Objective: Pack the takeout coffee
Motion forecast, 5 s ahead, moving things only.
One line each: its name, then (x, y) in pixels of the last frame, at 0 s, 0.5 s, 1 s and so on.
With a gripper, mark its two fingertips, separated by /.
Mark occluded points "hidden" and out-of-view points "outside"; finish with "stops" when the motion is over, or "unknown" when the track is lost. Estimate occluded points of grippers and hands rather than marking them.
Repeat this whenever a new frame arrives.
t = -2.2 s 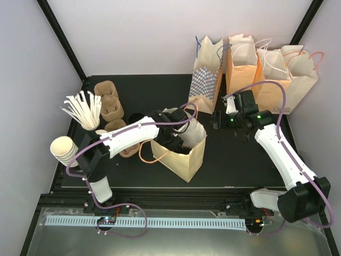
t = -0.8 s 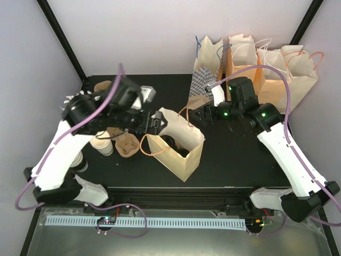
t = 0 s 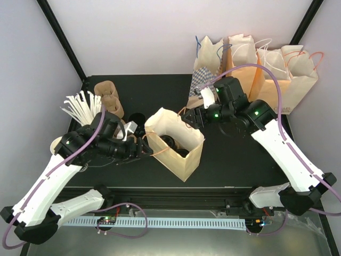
cream paper bag with orange handles: (176, 143) (175, 143) (187, 134) (189, 130) stops
coffee cup with black lid: (167, 145) (167, 145) (178, 134) (182, 130) stops
coffee cup with black lid: (182, 156) (182, 156) (190, 148) hidden hidden hidden hidden hidden hidden hidden hidden
robot's left gripper: (141, 157)/(153, 152) (152, 145)/(152, 145) (164, 121)/(165, 121) (176, 110)/(176, 110) (150, 100)/(168, 97) (95, 109)/(114, 100) (93, 112)/(107, 108) (96, 107)/(104, 105) (97, 106)/(99, 105) (94, 107)/(96, 106) (89, 102)/(91, 102)
robot's right gripper: (182, 118)/(193, 114) (187, 116)/(187, 115) (203, 107)/(204, 107) (209, 107)/(210, 107) (211, 100)/(224, 100) (216, 96)/(233, 94) (218, 104)/(234, 102) (215, 105)/(231, 103) (214, 105)/(230, 103) stops

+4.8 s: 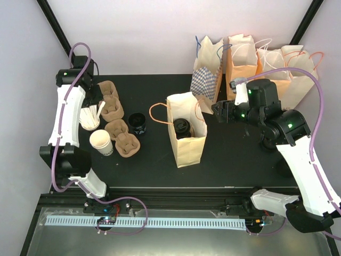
white wrapped straw: (90, 107) (86, 103) (85, 100) (107, 89) (144, 72) (165, 66) (188, 79) (190, 96) (180, 105) (173, 115) (179, 122)
white wrapped straw: (92, 108) (88, 105) (84, 106) (98, 101) (126, 89) (144, 91) (166, 102) (172, 112) (168, 118) (165, 123) (171, 126)
robot's left gripper: (91, 104)/(93, 103) (85, 103)/(88, 102) (71, 97)/(74, 95) (88, 77)/(88, 77) (112, 60)/(112, 60) (132, 69)/(132, 69) (161, 74)/(161, 74) (166, 104)/(166, 103) (150, 110)/(150, 110) (149, 117)/(149, 117) (152, 120)/(152, 120)
robot's right gripper: (213, 107)/(228, 104) (212, 107)/(227, 104) (211, 106)/(226, 104) (210, 107)/(225, 105) (211, 108)/(226, 107) (220, 105)/(235, 105) (221, 106)/(237, 105) (222, 108)/(238, 107) (221, 107)/(236, 106) (218, 105)/(233, 105) (217, 106)/(232, 105)

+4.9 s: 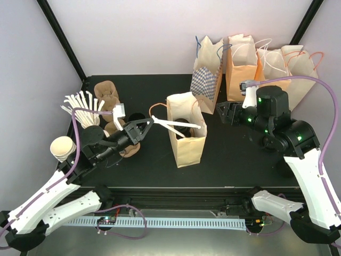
white wrapped straw: (177, 123) (186, 116) (192, 113) (187, 123) (191, 134) hidden hidden hidden hidden hidden hidden
white wrapped straw: (169, 127) (185, 116) (185, 127) (191, 130) stops
robot's left gripper: (153, 119)/(153, 119) (167, 109)/(167, 109) (185, 96)/(185, 96) (181, 110)/(181, 110) (195, 113)/(201, 116) (169, 102)/(189, 113) (126, 127)/(148, 134) (117, 130)/(140, 134) (102, 122)/(124, 122) (102, 120)/(123, 120) (103, 116)/(123, 116)
robot's right gripper: (217, 105)/(232, 105) (216, 107)/(231, 107) (214, 105)/(230, 105) (213, 104)/(229, 104) (212, 104)/(228, 104) (212, 107)/(230, 108) (226, 127)/(248, 125) (228, 132)/(251, 127) (232, 124)/(254, 124) (231, 118)/(252, 118) (230, 118)/(250, 117)

